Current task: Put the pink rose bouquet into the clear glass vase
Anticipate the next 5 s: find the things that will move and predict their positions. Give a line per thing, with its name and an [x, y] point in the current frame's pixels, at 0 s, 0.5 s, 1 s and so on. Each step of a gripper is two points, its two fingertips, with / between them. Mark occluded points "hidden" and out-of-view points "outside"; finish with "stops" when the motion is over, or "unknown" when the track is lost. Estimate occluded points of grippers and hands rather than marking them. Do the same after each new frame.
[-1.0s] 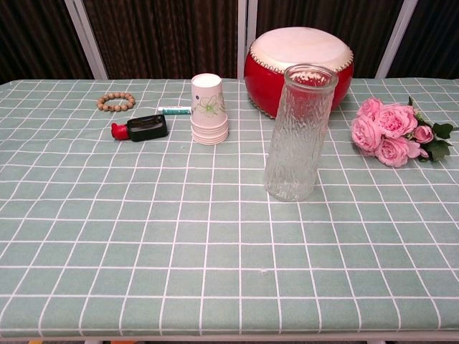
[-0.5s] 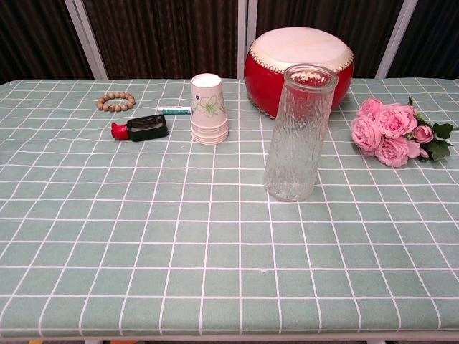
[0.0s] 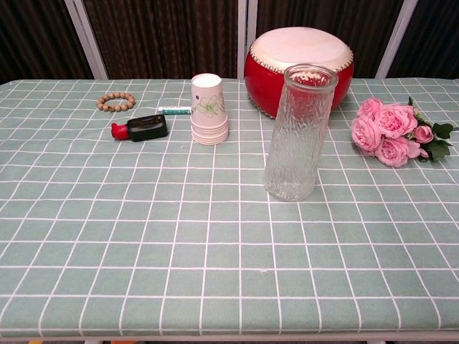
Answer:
pink rose bouquet: [403, 133] [403, 133] [404, 133] [407, 135] [417, 132] [421, 93] [423, 21] hidden hidden [316, 1] [322, 1]
right gripper: outside [438, 90]/[458, 135] [390, 105]/[420, 151] [393, 113]/[409, 133] [405, 114]/[417, 130] [412, 95]/[423, 110] outside outside outside outside outside

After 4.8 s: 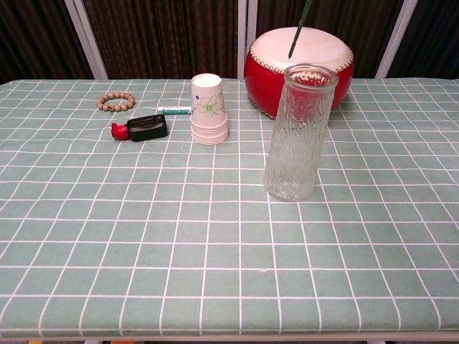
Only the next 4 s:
pink rose bouquet: [317, 1] [330, 1] [338, 4] [337, 14] [325, 30] [315, 40] [308, 43] stops
right gripper: outside outside outside outside [317, 7]/[309, 19] [324, 9]/[311, 33] [344, 9]/[332, 39] outside outside

